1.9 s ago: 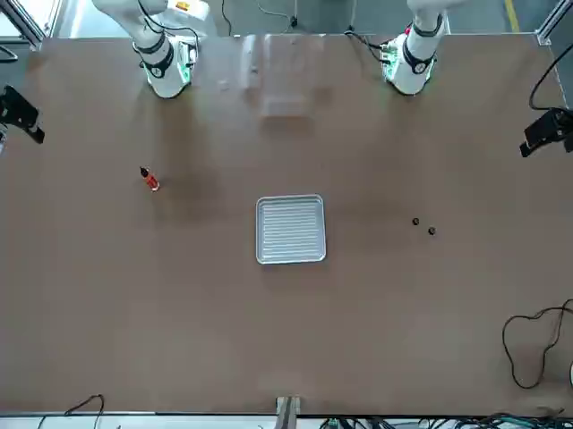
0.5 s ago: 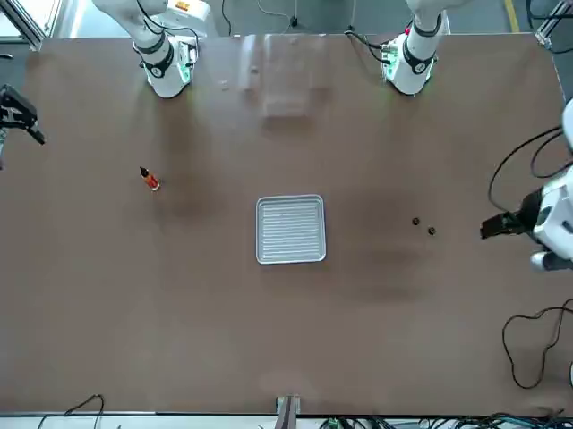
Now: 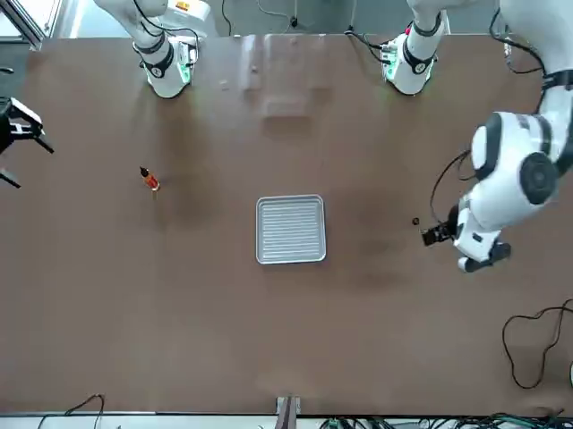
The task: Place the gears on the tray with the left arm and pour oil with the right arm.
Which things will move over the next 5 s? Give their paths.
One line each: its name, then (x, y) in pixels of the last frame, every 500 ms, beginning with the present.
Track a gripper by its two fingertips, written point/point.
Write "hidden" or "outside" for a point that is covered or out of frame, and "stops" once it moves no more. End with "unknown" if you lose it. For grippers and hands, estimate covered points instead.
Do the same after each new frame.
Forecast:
small black gear: (415, 221) (415, 221) (415, 221) (415, 221) (415, 221) (417, 222) (407, 227) (349, 234) hidden hidden hidden
left gripper: (53, 152)/(20, 187) (63, 154)/(39, 191) (81, 153)/(64, 189) (100, 153)/(89, 188) (118, 152)/(115, 186) (130, 151)/(127, 183) (139, 151)/(138, 182) (143, 158)/(141, 188) (146, 165)/(143, 195) (151, 170)/(149, 199) (153, 173)/(151, 198)
right gripper: (423, 234)/(426, 245) (403, 216)/(407, 226) (405, 217)/(410, 226) (408, 217)/(412, 225) (410, 217)/(415, 224) (413, 220)/(418, 227) (403, 226)/(409, 233) (346, 232)/(352, 239) (300, 224)/(305, 230) (288, 217)/(295, 223) (286, 227)/(294, 234)

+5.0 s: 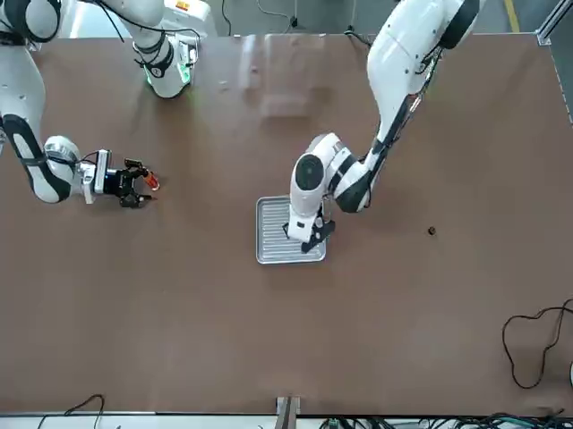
small black gear: (432, 231) (432, 231) (432, 231) (432, 231) (432, 231) (432, 231) (431, 232) (421, 237) (365, 240) hidden hidden
red oil bottle with black nozzle: (149, 179) (149, 179) (149, 179) (149, 179) (149, 179) (150, 178) (156, 179) (168, 183) (186, 188) (195, 191) (204, 193)
left gripper: (153, 173)/(151, 198) (156, 174)/(155, 196) (156, 176)/(155, 193) (156, 178)/(155, 191) (156, 179)/(155, 189) (156, 178)/(154, 188) (162, 179)/(160, 189) (173, 183)/(171, 193) (192, 187)/(191, 197) (201, 190)/(199, 200) (210, 192)/(208, 203)
right gripper: (286, 227)/(294, 234) (356, 244)/(363, 251) (387, 235)/(392, 243) (417, 226)/(422, 236) (427, 225)/(433, 233) (427, 227)/(433, 233) (427, 229)/(433, 235) (416, 235)/(423, 241) (348, 235)/(355, 241) (290, 222)/(297, 228) (278, 223)/(286, 229)

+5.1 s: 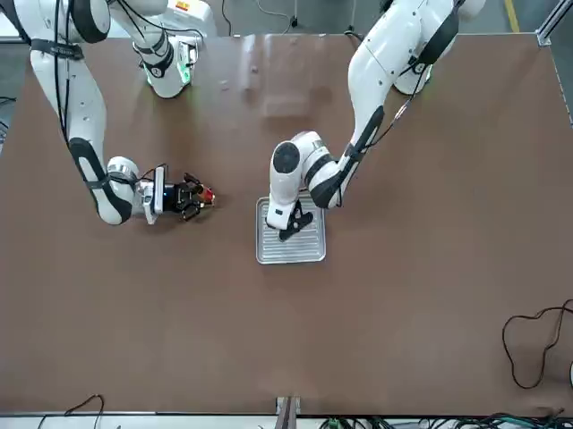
red oil bottle with black nozzle: (206, 194) (209, 194) (213, 193) (230, 192) (250, 192) (272, 182) (277, 180) (282, 179) (285, 178) (288, 180) (290, 183)
left gripper: (211, 192)/(209, 204) (214, 192)/(212, 204) (218, 191)/(218, 203) (235, 190)/(235, 201) (255, 189)/(254, 199) (278, 177)/(277, 189) (283, 172)/(282, 183) (288, 167)/(286, 178) (292, 164)/(290, 174) (294, 164)/(292, 175) (296, 166)/(295, 177)
right gripper: (278, 224)/(286, 230) (278, 224)/(286, 231) (276, 234)/(284, 242) (356, 270)/(364, 277) (430, 274)/(437, 283) (469, 241)/(474, 249) (475, 207)/(478, 216) (476, 175)/(479, 184) (480, 159)/(483, 168) (485, 161)/(489, 170) (482, 164)/(485, 173)

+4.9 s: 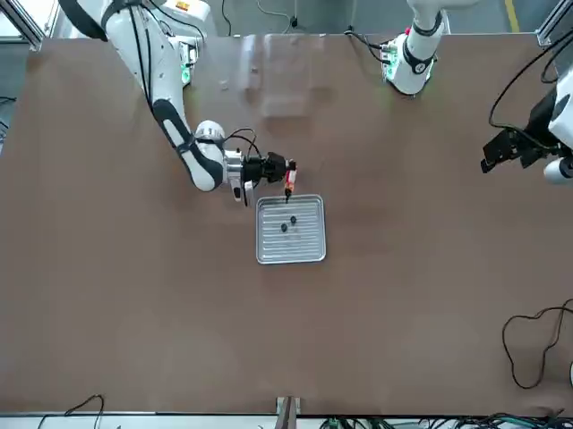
red oil bottle with black nozzle: (290, 182) (291, 186) (291, 189) (292, 192) (292, 193) (291, 195) (284, 198) (273, 201) (250, 204) (219, 200) (187, 195)
left gripper: (295, 165)/(295, 176) (296, 169)/(296, 178) (297, 172)/(297, 181) (298, 176)/(297, 183) (299, 177)/(297, 184) (298, 179)/(296, 186) (290, 182)/(288, 192) (280, 188)/(277, 199) (258, 194)/(254, 206) (225, 192)/(223, 204) (193, 189)/(192, 201)

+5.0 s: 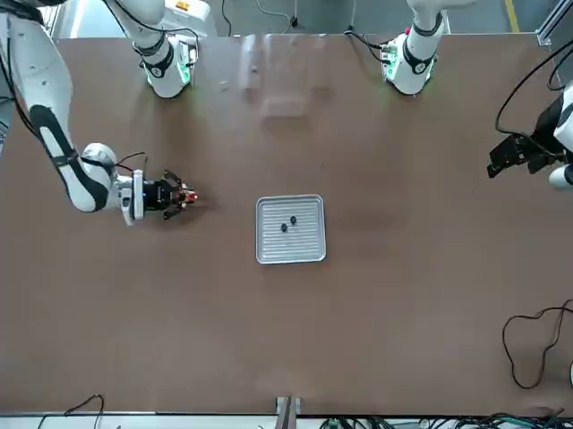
red oil bottle with black nozzle: (187, 195) (162, 187) (152, 182) (145, 179) (142, 178) (143, 181) stops
left gripper: (193, 189)/(192, 201) (168, 184)/(167, 195) (157, 180)/(155, 191) (151, 178)/(149, 188) (148, 177)/(146, 188) (149, 180)/(147, 191) (149, 182)/(147, 193) (150, 182)/(148, 195) (151, 180)/(148, 198) (150, 176)/(146, 203) (144, 173)/(139, 203)

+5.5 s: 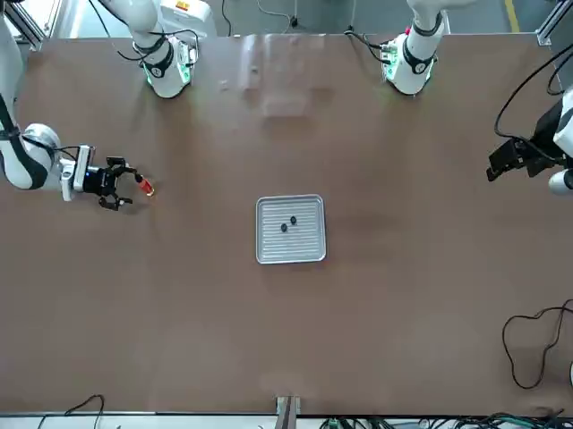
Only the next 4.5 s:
left gripper: (137, 171)/(133, 201) (124, 164)/(121, 196) (117, 164)/(115, 200) (118, 175)/(116, 214) (123, 185)/(121, 227) (127, 195)/(121, 236) (130, 201)/(118, 238) (133, 201)/(112, 230) (125, 198)/(96, 220) (100, 192)/(67, 205)

